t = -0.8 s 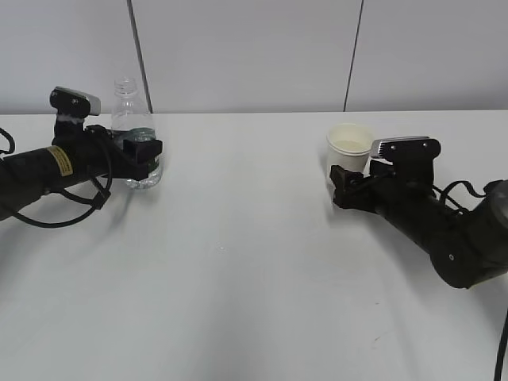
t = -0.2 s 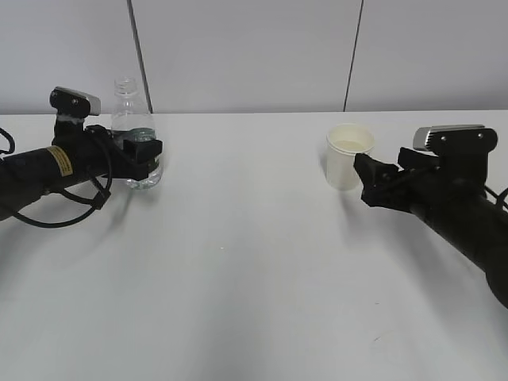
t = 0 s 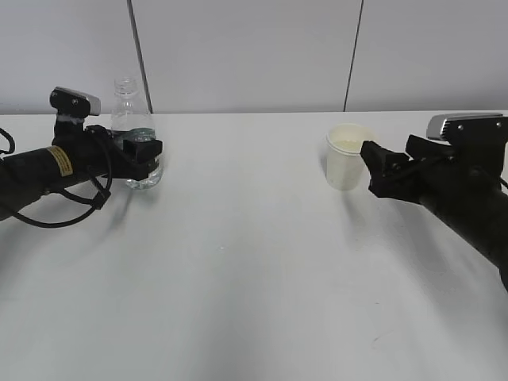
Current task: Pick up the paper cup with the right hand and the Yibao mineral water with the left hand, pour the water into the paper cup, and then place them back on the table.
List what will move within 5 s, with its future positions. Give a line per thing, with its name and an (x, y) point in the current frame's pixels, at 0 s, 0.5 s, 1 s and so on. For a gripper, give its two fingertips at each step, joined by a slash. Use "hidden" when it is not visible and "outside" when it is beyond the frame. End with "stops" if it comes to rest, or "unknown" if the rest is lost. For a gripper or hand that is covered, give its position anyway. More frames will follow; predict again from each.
robot's left gripper: (144, 139)/(158, 146) (142, 139)/(160, 147) (139, 139)/(162, 149) (135, 119)/(160, 130) (118, 78)/(146, 88) (76, 33)/(109, 38) outside/(36, 29) outside/(25, 74) outside/(4, 146) outside/(12, 175) outside/(3, 180)
robot's right gripper: (369, 150)/(409, 145) (375, 126)/(417, 122) (377, 122)/(419, 118) (384, 110)/(428, 106) (389, 83)/(434, 78) (392, 33)/(438, 30) (398, 15)/(446, 14) (404, 56)/(453, 58) (429, 111)/(483, 111) (452, 154)/outside (454, 159)/outside

